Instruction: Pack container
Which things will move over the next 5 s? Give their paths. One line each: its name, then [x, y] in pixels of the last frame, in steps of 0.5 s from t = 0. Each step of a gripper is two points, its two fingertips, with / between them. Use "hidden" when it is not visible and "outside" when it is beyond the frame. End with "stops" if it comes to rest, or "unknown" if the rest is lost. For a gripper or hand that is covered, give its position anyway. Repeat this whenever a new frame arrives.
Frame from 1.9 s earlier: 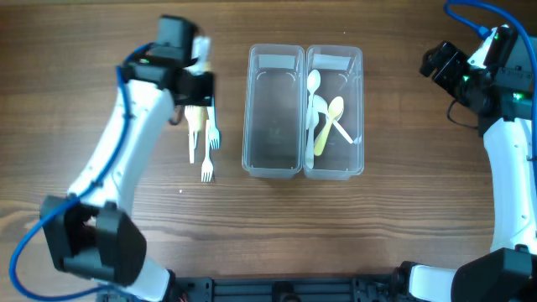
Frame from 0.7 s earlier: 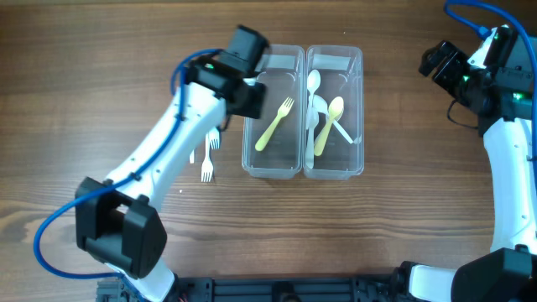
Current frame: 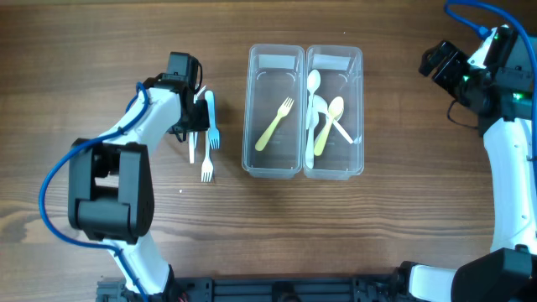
white plastic fork: [191, 132] [191, 132] [191, 132] [191, 132] [190, 132] [188, 132] [188, 132] [188, 132] [185, 133] [182, 134] [179, 135]
robot's left gripper: [184, 124]/[200, 123] [185, 128]/[199, 127] [181, 121]/[198, 120] [180, 120]/[196, 121] [184, 121]/[194, 122] [180, 115]/[200, 116] [182, 124]/[199, 125] [171, 114]/[194, 115] [170, 122]/[192, 123] [178, 127]/[188, 128] [181, 136]/[182, 136]

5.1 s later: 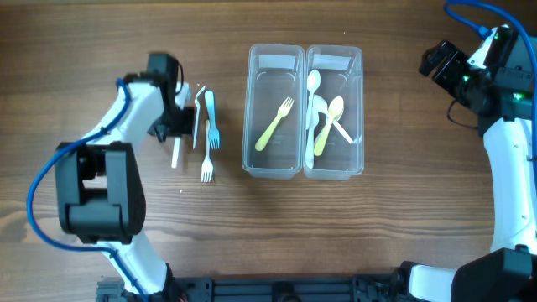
white plastic fork: [179, 135] [245, 111] [282, 127] [288, 126] stops
white plastic fork: [197, 117] hidden [197, 117] [197, 117] [197, 117] [197, 117] [194, 118] [204, 116] [259, 90] [271, 107] [281, 120]
robot's left gripper: [179, 131]/[180, 131] [252, 76]/[252, 76] [273, 107]/[286, 110] [214, 71]/[240, 72] [183, 103]/[203, 102] [190, 111]/[205, 112] [193, 111]/[194, 111] [195, 105]/[195, 105] [273, 78]/[274, 78] [269, 96]/[290, 100] [200, 93]/[223, 93]

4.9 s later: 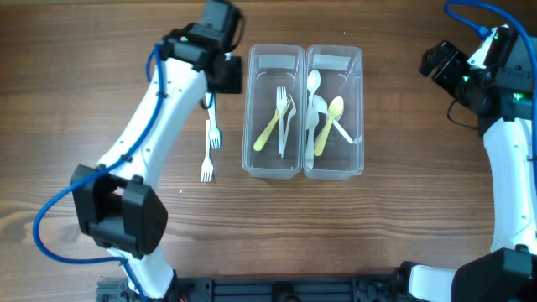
blue plastic fork: [212, 121] [212, 121] [212, 121] [215, 120] [216, 119] [214, 109] [263, 96] [282, 121] [287, 141] stops
robot's left gripper: [208, 83]/[232, 84] [209, 98]/[227, 97] [211, 116]/[228, 114] [212, 117]/[225, 115] [216, 117]/[220, 116] [214, 112]/[217, 111] [259, 89]/[261, 89] [271, 111]/[290, 117] [192, 105]/[218, 105] [195, 144]/[212, 141] [202, 150]/[206, 149]

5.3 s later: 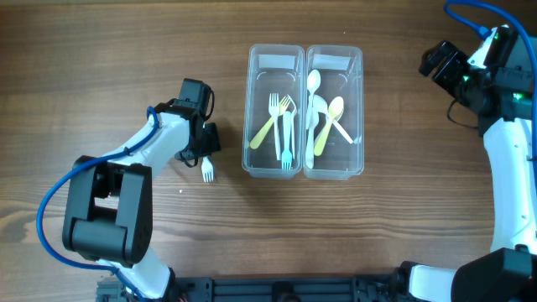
yellow plastic fork: [270, 122] [270, 122] [270, 122] [270, 122] [267, 123] [259, 123] stops
white plastic fork: [292, 127] [292, 127] [292, 127] [292, 127] [289, 126] [282, 126] stops
white plastic fork: [276, 126] [276, 126] [277, 125] [279, 124] [276, 124] [268, 124] [263, 124] stops
blue plastic fork: [287, 141] [287, 141] [287, 141] [287, 141] [284, 141] [277, 141] stops
white plastic fork: [204, 153] [234, 123] [275, 111] [276, 128] [274, 128] [267, 129] [263, 129] stops
clear plastic container: [274, 111] [274, 111] [274, 111] [274, 111] [270, 111] [262, 112] [258, 112] stops
clear plastic container with spoons: [334, 112] [334, 112] [334, 112] [334, 112] [331, 112] [322, 112] [318, 112] stops
robot's left gripper: [204, 149]/[204, 149] [223, 93]/[223, 93] [275, 105]/[277, 105] [261, 75]/[295, 80] [174, 82]/[205, 78] [163, 93]/[193, 88] [136, 74]/[164, 70] [67, 149]/[133, 139] stops
robot's right gripper: [426, 55]/[459, 80] [426, 55]/[459, 80] [426, 55]/[459, 80] [427, 52]/[460, 78] [389, 85]/[389, 85] [347, 99]/[347, 99] [429, 35]/[429, 35] [440, 84]/[481, 76] [427, 84]/[488, 73] [452, 73]/[509, 83] [439, 84]/[503, 80]

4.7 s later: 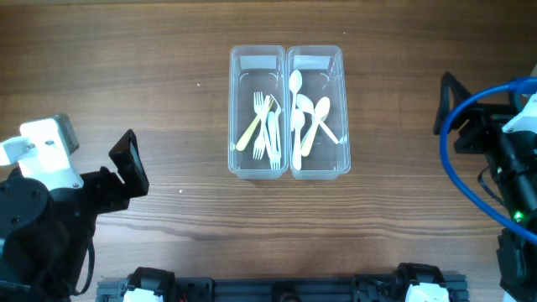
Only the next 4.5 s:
robot's left gripper: [68, 151]/[134, 141] [68, 151]/[134, 141] [68, 151]/[134, 141] [68, 151]/[134, 141] [68, 151]/[134, 141] [68, 151]/[134, 141] [92, 146]/[142, 134] [131, 167]/[173, 162] [135, 170]/[176, 166] [135, 170]/[176, 166]
robot's right gripper: [445, 76]/[509, 77] [421, 114]/[482, 107] [380, 163]/[427, 153] [371, 169]/[413, 161] stops

